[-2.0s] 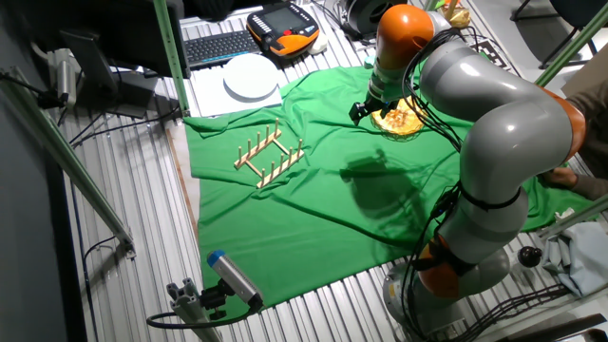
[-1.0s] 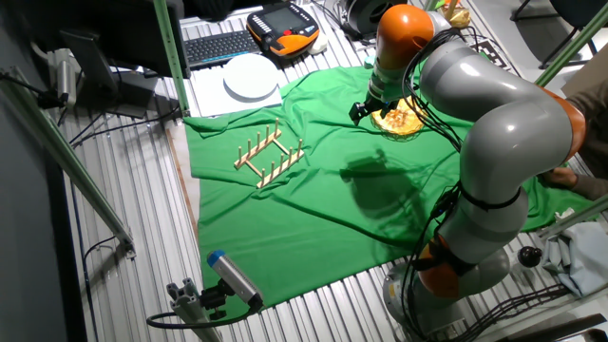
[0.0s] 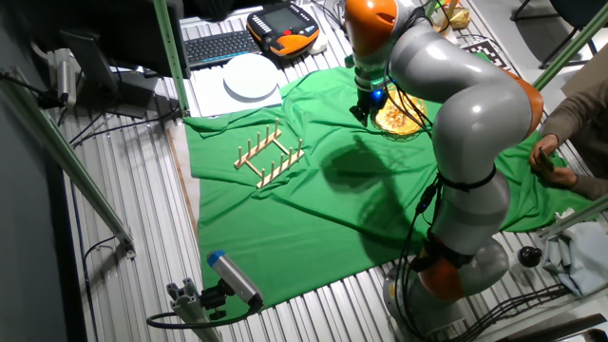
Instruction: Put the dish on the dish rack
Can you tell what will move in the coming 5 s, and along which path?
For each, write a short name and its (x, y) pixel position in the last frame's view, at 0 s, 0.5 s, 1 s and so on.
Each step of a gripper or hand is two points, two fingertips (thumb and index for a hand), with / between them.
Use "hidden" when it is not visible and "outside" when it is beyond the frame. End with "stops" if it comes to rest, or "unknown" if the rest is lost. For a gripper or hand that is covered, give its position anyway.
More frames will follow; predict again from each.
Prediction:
gripper: (363, 124)/(372, 119) (367, 122)/(368, 122) (367, 122)/(367, 122) (367, 122)/(367, 122) (367, 122)/(367, 122) (367, 121)/(367, 121) (367, 121)/(367, 121) (367, 121)/(367, 121) (367, 122)/(367, 122) (372, 118)/(372, 118) (376, 118)/(379, 117)

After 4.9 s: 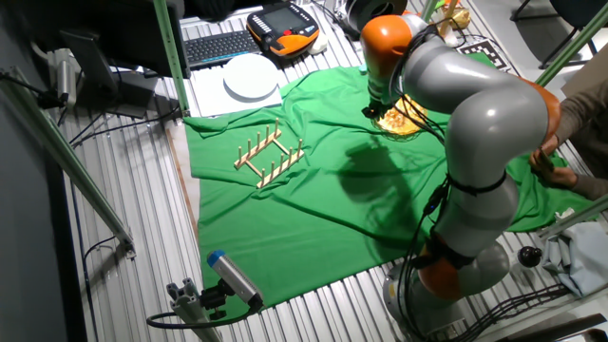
gripper: (377, 118)/(378, 117) (371, 119)/(380, 114) (369, 118)/(380, 112) (370, 119)/(381, 112) (372, 121)/(382, 113) (372, 123)/(382, 116) (377, 122)/(382, 117) (381, 115)/(382, 115) (382, 111)/(383, 110) (379, 104)/(380, 104) (375, 99)/(376, 99)

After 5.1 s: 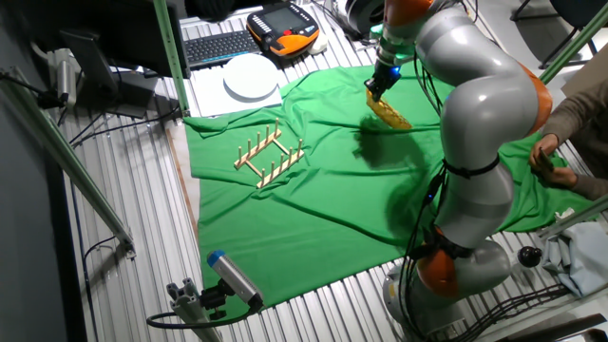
translucent amber dish: (388, 110) (385, 115) (386, 116) (383, 115) (374, 116) (361, 116) (348, 126) (337, 128) stops
gripper: (374, 99)/(375, 99) (371, 103)/(372, 103) (371, 103)/(372, 103) (371, 103)/(371, 103) (365, 101)/(366, 101) (352, 97)/(352, 97) (338, 104)/(339, 104) (322, 108)/(323, 108) stops

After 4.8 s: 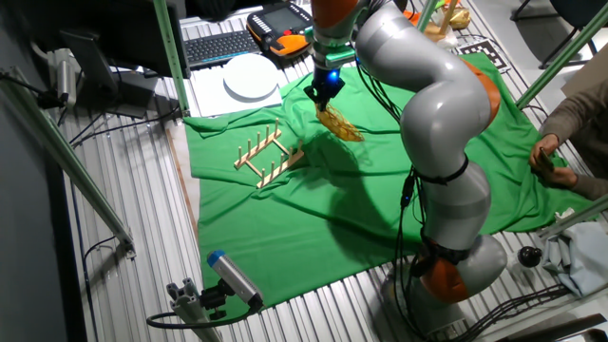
translucent amber dish: (338, 123) (337, 123) (336, 123) (327, 123) (317, 122) (307, 122) stops
gripper: (321, 109)/(322, 108) (320, 109)/(321, 108) (320, 109)/(321, 108) (320, 109)/(321, 108) (313, 108)/(314, 108) (294, 103)/(295, 103) stops

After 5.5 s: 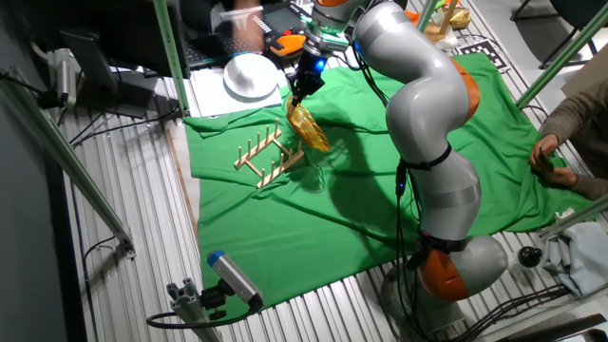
wooden dish rack: (269, 157) (269, 157) (276, 157) (279, 157) stops
hand on the left: (262, 47)/(255, 57) (267, 126)/(259, 139) (275, 128)/(272, 138) (260, 76)/(257, 85) (238, 10)/(236, 18) (230, 13)/(226, 20) (223, 15)/(219, 21) stops

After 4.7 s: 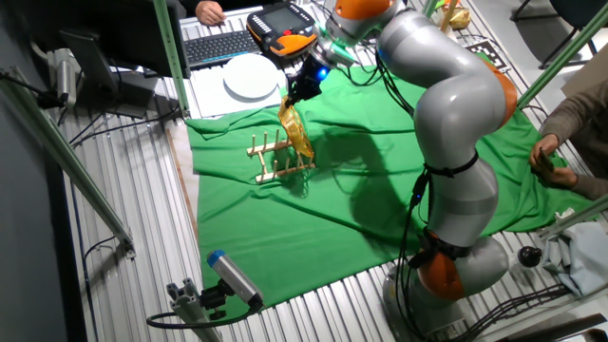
gripper: (288, 103)/(289, 103) (289, 108)/(290, 109) (293, 110)/(294, 110) (300, 109)/(301, 110) (303, 112)/(303, 112) stops

